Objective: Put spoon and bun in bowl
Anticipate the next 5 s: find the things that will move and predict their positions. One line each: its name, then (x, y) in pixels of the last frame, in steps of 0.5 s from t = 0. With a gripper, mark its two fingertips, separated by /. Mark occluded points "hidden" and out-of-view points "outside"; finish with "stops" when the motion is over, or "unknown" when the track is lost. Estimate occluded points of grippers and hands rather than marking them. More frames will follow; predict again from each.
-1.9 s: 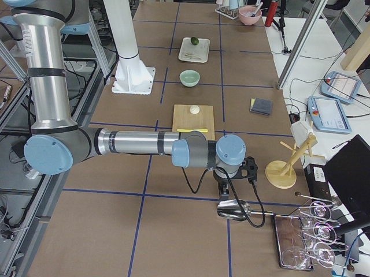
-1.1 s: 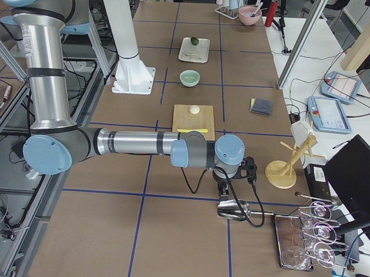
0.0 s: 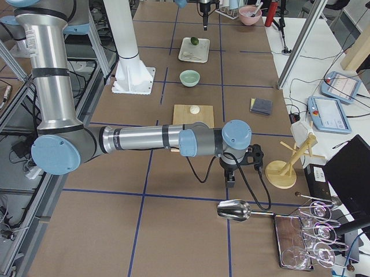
robot's left gripper: (206, 25)/(205, 30) (201, 39)/(201, 45) (199, 49)/(198, 55) (197, 53)/(196, 58) (195, 55)/(194, 59) (194, 57)/(194, 59) (194, 57)/(194, 58) (195, 52)/(195, 53) (199, 49)/(199, 50) (202, 54)/(202, 55) (202, 57)/(203, 58)
robot's right gripper: (226, 162)/(228, 183) (227, 145)/(228, 164) (227, 133)/(226, 152) (224, 121)/(222, 139) (222, 116)/(220, 133) (220, 112)/(218, 129) (218, 104)/(215, 120) (215, 94)/(212, 108) (208, 94)/(206, 106) (199, 99)/(197, 110) (194, 103)/(193, 114)

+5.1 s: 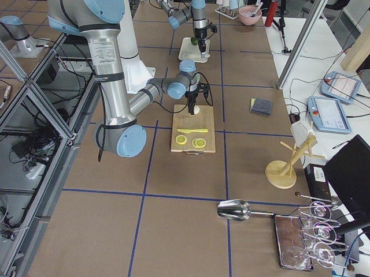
white bun: (195, 109) (195, 109) (196, 109) (198, 108) (203, 103) (204, 99) (205, 96) (199, 84) (193, 73) (189, 75) (185, 77)
white spoon: (191, 55) hidden hidden hidden hidden hidden hidden hidden (196, 76) stops
robot's left gripper: (202, 58)/(202, 58) (201, 60)/(201, 60) (198, 63)/(199, 63) (197, 67)/(198, 68) (195, 75)/(196, 75) (200, 73)/(200, 73) (200, 69)/(202, 71) (205, 52)/(208, 54) (216, 31)/(218, 35) (223, 17)/(223, 23) (227, 7)/(226, 13)
robot's right gripper: (194, 103)/(193, 114) (193, 104)/(192, 114) (194, 105)/(193, 113) (196, 106)/(195, 111) (202, 100)/(201, 106) (203, 97)/(202, 103) (204, 93)/(203, 98) (200, 82)/(198, 87) (192, 70)/(190, 75) (191, 65)/(188, 74) (194, 64)/(191, 75)

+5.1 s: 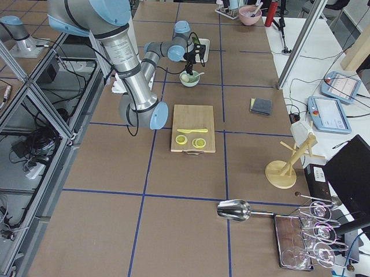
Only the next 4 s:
robot's left gripper: (227, 6)/(226, 12) outside/(224, 5) outside/(216, 1) outside outside stops
robot's right gripper: (194, 65)/(191, 75) (202, 76)/(201, 87) (212, 101)/(215, 113) (214, 132)/(218, 148) (214, 158)/(218, 178) (214, 168)/(217, 189) (210, 180)/(213, 201) (208, 182)/(209, 203) (208, 180)/(209, 200)

